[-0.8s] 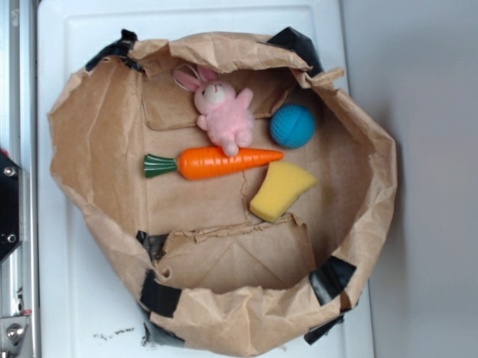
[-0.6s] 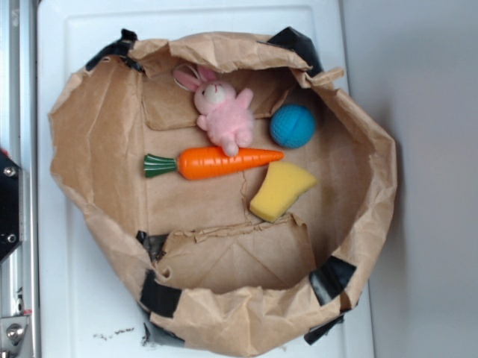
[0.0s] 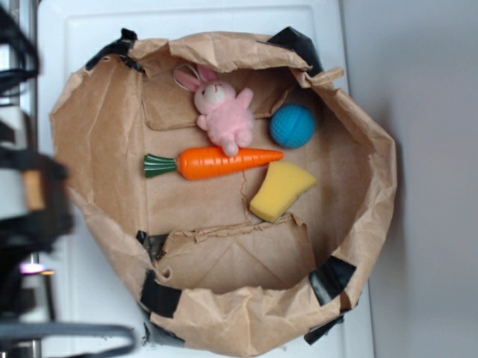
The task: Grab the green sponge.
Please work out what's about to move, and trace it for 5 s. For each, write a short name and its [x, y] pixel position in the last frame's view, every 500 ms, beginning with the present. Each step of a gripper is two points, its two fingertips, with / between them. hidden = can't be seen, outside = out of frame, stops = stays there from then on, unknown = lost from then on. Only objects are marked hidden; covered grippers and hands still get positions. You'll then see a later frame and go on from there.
black robot gripper: [34, 158]/[30, 235] [164, 148]/[157, 229] [215, 148]/[208, 231] [303, 144]/[302, 229] [323, 138]/[329, 218] [311, 134]/[321, 209] [280, 131]/[282, 209] [261, 140]/[268, 209] [274, 149]/[283, 213] [277, 156]/[286, 217] [279, 161]/[283, 221]

